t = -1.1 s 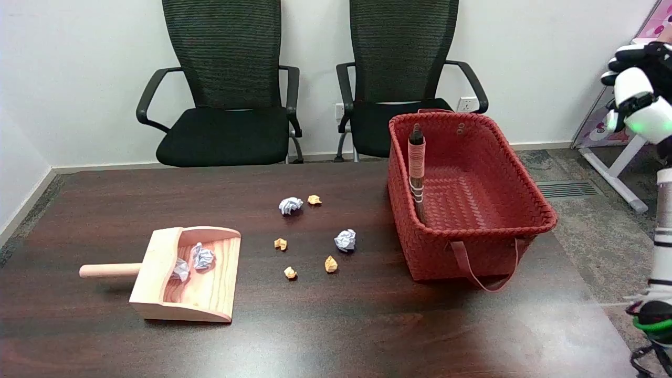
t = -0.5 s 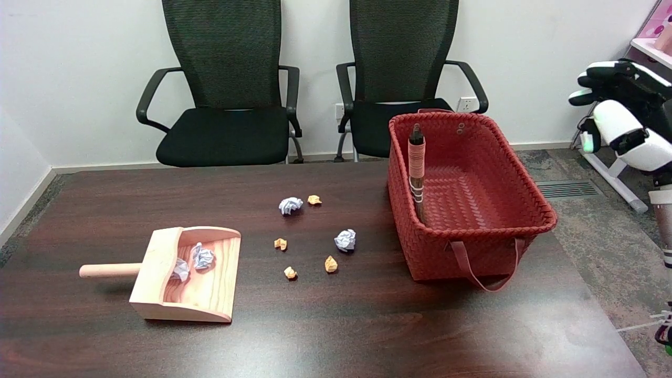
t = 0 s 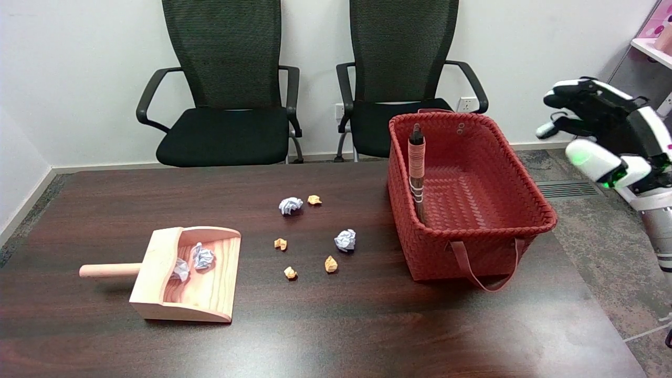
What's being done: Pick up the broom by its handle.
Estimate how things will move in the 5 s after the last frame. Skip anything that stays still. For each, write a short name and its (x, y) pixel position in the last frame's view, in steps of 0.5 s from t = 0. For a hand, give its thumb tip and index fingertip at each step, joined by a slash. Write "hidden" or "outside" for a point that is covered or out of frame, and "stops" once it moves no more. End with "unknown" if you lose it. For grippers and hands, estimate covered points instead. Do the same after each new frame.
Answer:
small broom with pink handle: (419, 185) (419, 185) (419, 185) (419, 185) (419, 185) (413, 183) (405, 181) (397, 178) stops
red woven basket: (469, 196) (469, 196) (469, 196) (469, 196) (469, 196) (463, 194) (456, 192) (448, 189) stops
black and white robot hand: (570, 151)/(546, 99) (561, 160)/(540, 72) (561, 134)/(534, 64) (553, 135)/(518, 66) (543, 141)/(499, 71) (508, 147)/(471, 79) (466, 153)/(441, 87) (425, 159)/(411, 94) (425, 151)/(415, 90) (425, 144)/(419, 85) (424, 136)/(423, 81)

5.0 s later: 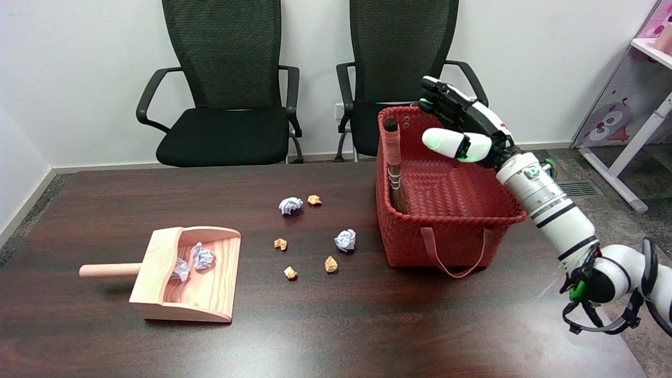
small broom with pink handle: (397, 178) (397, 178) (397, 178) (396, 178) (396, 178) (396, 178) (396, 179) (404, 180) (411, 166) (417, 143) (418, 98)
black and white robot hand: (424, 136)/(423, 81) (414, 136)/(412, 88) (402, 144)/(398, 96) (389, 150)/(384, 100) (376, 156)/(371, 104) (364, 159)/(364, 113) (357, 157)/(368, 132) (353, 153)/(371, 139) (358, 130)/(376, 121) (368, 96)/(383, 91) (370, 47)/(385, 41)

